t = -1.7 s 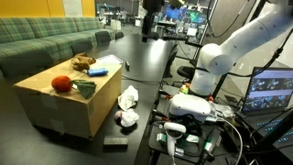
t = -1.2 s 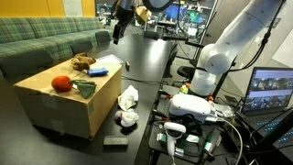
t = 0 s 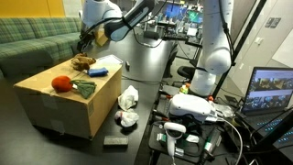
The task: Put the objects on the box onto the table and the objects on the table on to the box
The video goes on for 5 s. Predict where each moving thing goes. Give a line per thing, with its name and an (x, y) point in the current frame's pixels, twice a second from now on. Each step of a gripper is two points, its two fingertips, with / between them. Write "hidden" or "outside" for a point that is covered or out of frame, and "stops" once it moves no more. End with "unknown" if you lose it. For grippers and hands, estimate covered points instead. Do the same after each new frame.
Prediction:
brown plush toy: (82, 63) (82, 63) (83, 64) (83, 65) (84, 64) (88, 59) (97, 48) (113, 55) (128, 61) (134, 67) (133, 73)
gripper: (89, 44)/(81, 52) (87, 51)/(78, 59) (86, 55)/(78, 63) (84, 61)/(80, 66) (84, 62)/(84, 63) (89, 56)/(88, 56) (99, 44)/(98, 44) (117, 47)/(116, 47) (131, 57)/(130, 57) (137, 64)/(136, 64) (135, 71)/(134, 71)

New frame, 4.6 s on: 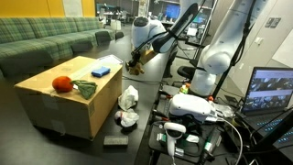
brown plush toy: (135, 68) (133, 74) (132, 77) (132, 79) (132, 81) (127, 86) stops
gripper: (137, 65)/(136, 66) (134, 72)/(134, 72) (133, 75)/(132, 75) (133, 77)/(133, 77) (134, 79)/(133, 79) (136, 76)/(131, 79) (136, 76)/(128, 81) (137, 83)/(129, 88) (134, 91)/(127, 96) (133, 96)/(127, 101) (134, 93)/(128, 99)

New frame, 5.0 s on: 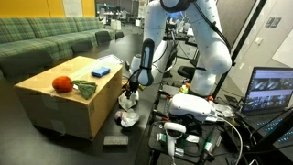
white cloth: (128, 99) (128, 99) (128, 99) (128, 99) (127, 99) (126, 93) (124, 87) (124, 81) (124, 75) (118, 64) (111, 56)
gripper: (134, 93)/(128, 99) (136, 95)/(130, 101) (138, 99)/(133, 105) (137, 99)/(132, 105) (133, 100)/(131, 102) (128, 93)/(127, 93) (125, 82)/(124, 83) (125, 77)/(124, 78) (125, 69)/(125, 70) (120, 57)/(119, 58) (113, 45)/(112, 45)

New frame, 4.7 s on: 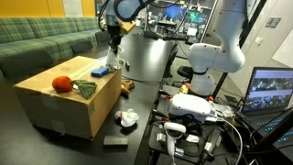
white cloth: (114, 59) (108, 54) (100, 50) (90, 46) (80, 47) (70, 54) (67, 57) (66, 62) stops
blue sponge: (100, 71) (95, 69) stops
gripper: (117, 51)/(116, 52) (110, 40)/(109, 41) (103, 35)/(101, 35) (94, 30)/(92, 30) (81, 32)/(80, 32) (71, 41)/(69, 42) (67, 47)/(66, 48) (71, 47)/(65, 51) (82, 43)/(74, 49) (98, 51)/(91, 58) (103, 60)/(96, 67)

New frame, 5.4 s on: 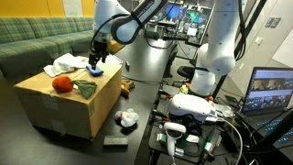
blue sponge: (95, 70) (95, 70) (95, 70) (95, 70) (96, 69) (95, 68) (93, 63) (94, 60) (101, 57) (112, 57) (125, 66)
gripper: (102, 62)/(94, 69) (101, 65)/(91, 71) (100, 68)/(89, 74) (100, 68)/(89, 74) (100, 69)/(90, 75) (99, 70)/(91, 74) (97, 70)/(95, 71) (96, 67)/(95, 68) (106, 64)/(104, 65) (118, 64)/(118, 65) (132, 71)/(132, 72)

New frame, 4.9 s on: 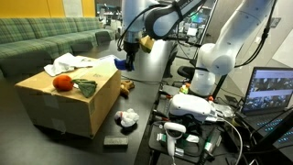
blue sponge: (124, 65) (135, 75) (135, 82) (132, 88) (129, 94) (130, 99) (132, 102) (135, 104) stops
gripper: (130, 70)/(130, 71) (142, 79)/(142, 81) (142, 85)/(142, 86) (139, 91)/(138, 92) (135, 97)/(134, 98) (136, 102)/(136, 103) (135, 100)/(134, 104) (132, 96)/(128, 104) (127, 101)/(124, 110) (124, 108)/(122, 118) (125, 110)/(123, 120)

